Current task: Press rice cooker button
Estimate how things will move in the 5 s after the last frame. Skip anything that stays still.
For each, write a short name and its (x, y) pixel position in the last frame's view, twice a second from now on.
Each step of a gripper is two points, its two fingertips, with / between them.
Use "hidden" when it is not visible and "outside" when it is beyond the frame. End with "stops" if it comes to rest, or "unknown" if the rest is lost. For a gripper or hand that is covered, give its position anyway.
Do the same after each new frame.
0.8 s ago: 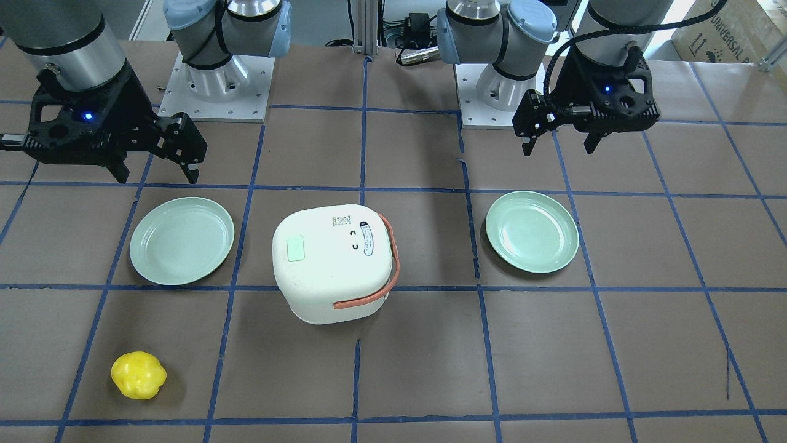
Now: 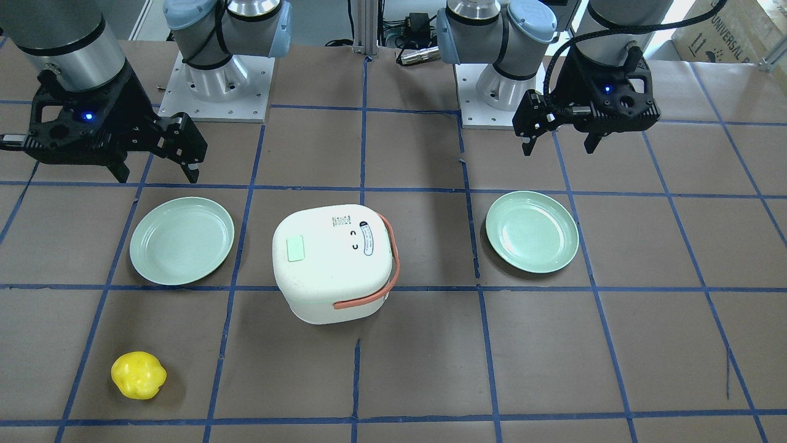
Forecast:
robot's right gripper: (192, 179)/(128, 178) (192, 180)/(130, 179) (180, 193)/(159, 193) (233, 220)/(232, 220) (267, 247)/(266, 247) (274, 254)/(274, 254) (281, 254)/(281, 254) (288, 254)/(288, 254) stops

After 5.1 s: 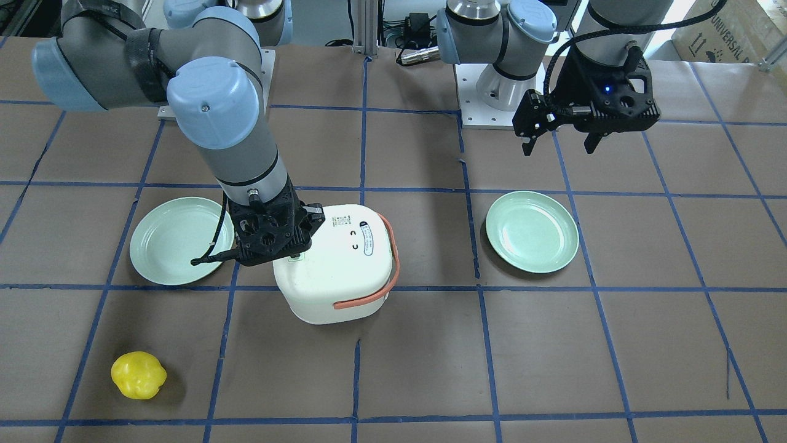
robot's right gripper: (293, 253)/(292, 253) (293, 254)/(293, 254) (292, 251)/(292, 251) (292, 228)/(276, 232) (284, 207)/(224, 218) (241, 216)/(174, 223) (211, 224)/(144, 227) (194, 225)/(126, 225) (204, 224)/(137, 226) stops

